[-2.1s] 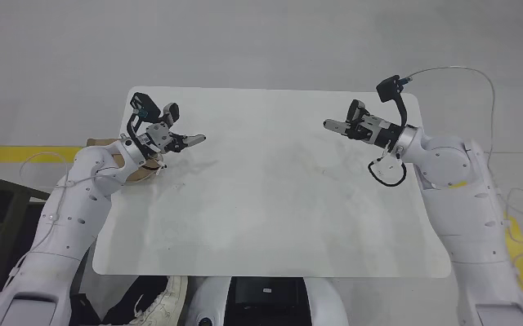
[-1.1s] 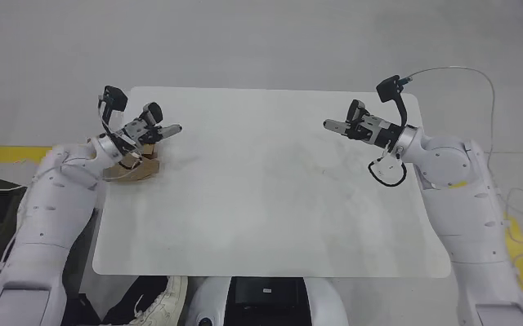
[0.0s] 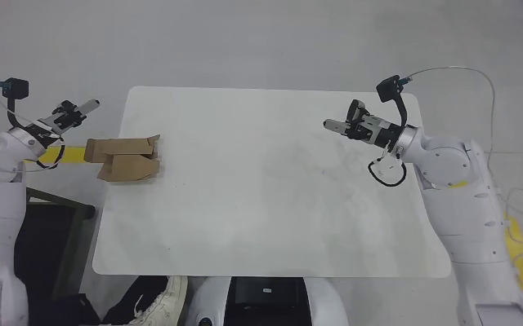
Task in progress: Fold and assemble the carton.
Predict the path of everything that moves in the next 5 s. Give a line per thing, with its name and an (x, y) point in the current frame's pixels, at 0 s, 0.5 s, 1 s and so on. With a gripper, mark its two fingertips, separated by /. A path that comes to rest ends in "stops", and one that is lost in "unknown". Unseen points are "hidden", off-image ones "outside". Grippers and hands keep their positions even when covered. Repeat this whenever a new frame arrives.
brown cardboard carton: (127, 158) (127, 158) (127, 158) (127, 158) (127, 158) (127, 155) (129, 146) (142, 129) (174, 128) (214, 142) (253, 156)
robot's left gripper: (76, 108)/(97, 102) (78, 109)/(100, 103) (66, 131)/(87, 122) (63, 156)/(83, 138) (82, 165)/(97, 144) (90, 165)/(103, 143) (92, 138)/(92, 138) (100, 103)/(100, 103) (138, 58)/(138, 58) (203, 78)/(203, 78) (232, 106)/(232, 106)

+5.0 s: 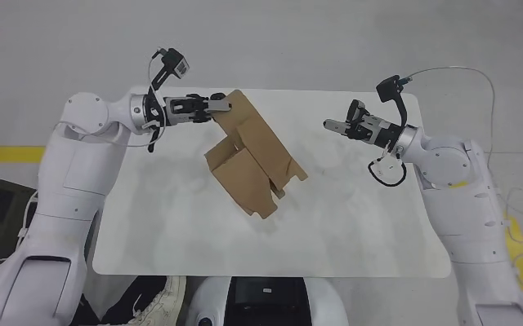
brown cardboard carton: (253, 156) (259, 164) (260, 165) (263, 171) (267, 180) (271, 189) (274, 193) (276, 194) (278, 183) (290, 132) (303, 113)
robot's left gripper: (232, 106)/(232, 106) (239, 114)/(239, 114) (239, 114)/(239, 114) (245, 125)/(245, 125) (252, 135)/(252, 134) (258, 141)/(258, 141) (267, 143)/(267, 143) (268, 146)/(268, 146) (263, 138)/(264, 134) (251, 131)/(253, 113) (251, 133)/(257, 114)
robot's right gripper: (325, 126)/(345, 108) (325, 126)/(345, 108) (325, 126)/(345, 108) (323, 128)/(339, 114) (317, 136)/(318, 138) (303, 163)/(298, 166) (292, 176)/(287, 177) (278, 180)/(278, 180) (279, 178)/(279, 178) (306, 117)/(306, 117) (314, 106)/(314, 107)

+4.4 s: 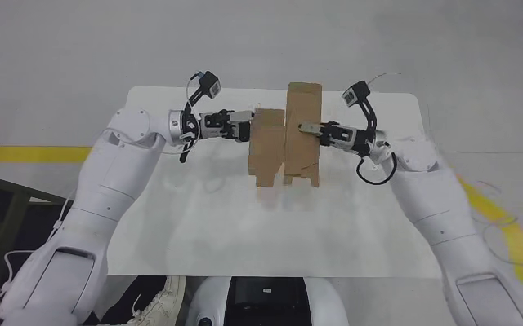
brown cardboard carton: (287, 136) (302, 114) (307, 107) (306, 105) (298, 109) (295, 113) (293, 115) (291, 116) (290, 117) (291, 116) (276, 121)
robot's left gripper: (251, 131)/(252, 114) (251, 133)/(257, 114) (251, 133)/(257, 114) (256, 133)/(257, 107) (256, 130)/(255, 102) (254, 127)/(247, 97) (254, 129)/(250, 99) (256, 128)/(252, 99) (260, 129)/(261, 114) (259, 124)/(259, 122) (258, 121)/(258, 121)
robot's right gripper: (299, 126)/(299, 126) (314, 106)/(314, 106) (314, 107)/(314, 107) (327, 97)/(327, 97) (309, 107)/(309, 107) (307, 109)/(307, 109) (305, 110)/(305, 110) (301, 112)/(301, 112) (300, 113)/(300, 113) (301, 112)/(301, 112) (314, 104)/(317, 109)

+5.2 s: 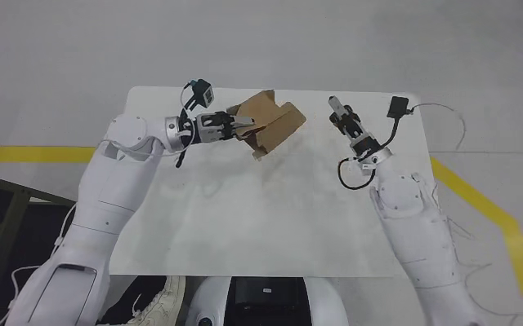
brown cardboard carton: (265, 125) (266, 147) (268, 158) (271, 169) (275, 179) (280, 187) (283, 188) (285, 188) (287, 187) (288, 184) (288, 182)
robot's left gripper: (255, 121)/(255, 121) (253, 146)/(253, 145) (257, 173)/(257, 173) (256, 176)/(256, 176) (260, 182)/(260, 181) (264, 190)/(264, 190) (266, 192)/(266, 192) (265, 192)/(265, 192) (266, 193)/(266, 193) (264, 187)/(260, 185) (258, 182)/(238, 176)
robot's right gripper: (331, 99)/(337, 109) (342, 108)/(317, 121) (335, 147)/(302, 156) (329, 156)/(301, 164) (327, 163)/(298, 168) (317, 169)/(288, 176) (311, 170)/(282, 179) (296, 175)/(281, 181) (285, 177)/(280, 179) (281, 177)/(281, 177) (278, 174)/(278, 174)

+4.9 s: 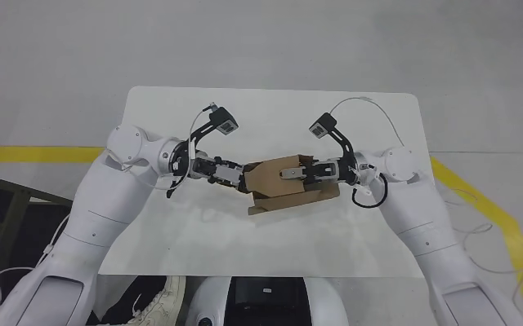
brown cardboard carton: (288, 183) (287, 180) (286, 178) (284, 176) (276, 189) (268, 202) (266, 203) (272, 187) (282, 171) (289, 157) (293, 152)
robot's left gripper: (257, 182)/(239, 177) (261, 185)/(244, 178) (264, 187)/(251, 184) (252, 175)/(236, 170) (249, 170)/(236, 162) (247, 168)/(233, 160) (249, 172)/(235, 165) (245, 160)/(232, 154) (250, 166)/(239, 164) (259, 177)/(249, 176) (267, 190)/(257, 190)
robot's right gripper: (280, 174)/(280, 175) (267, 178)/(267, 178) (266, 179)/(266, 179) (274, 169)/(274, 169) (268, 184)/(268, 184) (258, 197)/(258, 196) (257, 193)/(257, 193) (263, 180)/(263, 180) (272, 164)/(272, 164) (283, 148)/(282, 149) (288, 141)/(288, 141)

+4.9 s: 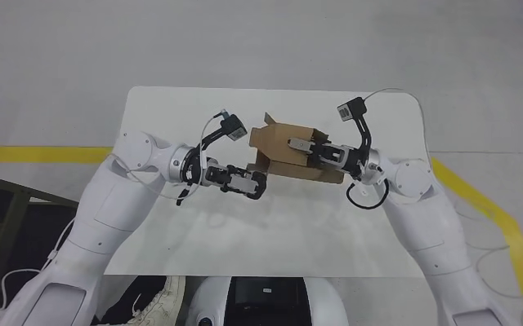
brown cardboard carton: (294, 152) (288, 155) (284, 156) (283, 155) (279, 154) (279, 154) (291, 152) (302, 154) stops
robot's left gripper: (265, 188)/(256, 188) (269, 191)/(258, 189) (265, 185)/(254, 183) (266, 188)/(256, 187) (268, 188)/(260, 188) (268, 188)/(260, 189) (258, 179)/(246, 178) (240, 165)/(227, 171) (238, 164)/(227, 172) (236, 146)/(237, 177) (235, 135)/(242, 183)
robot's right gripper: (288, 141)/(288, 141) (280, 148)/(280, 148) (277, 150)/(277, 150) (277, 147)/(277, 147) (272, 149)/(272, 149) (270, 150)/(270, 150) (285, 141)/(285, 141) (297, 142)/(297, 142) stops

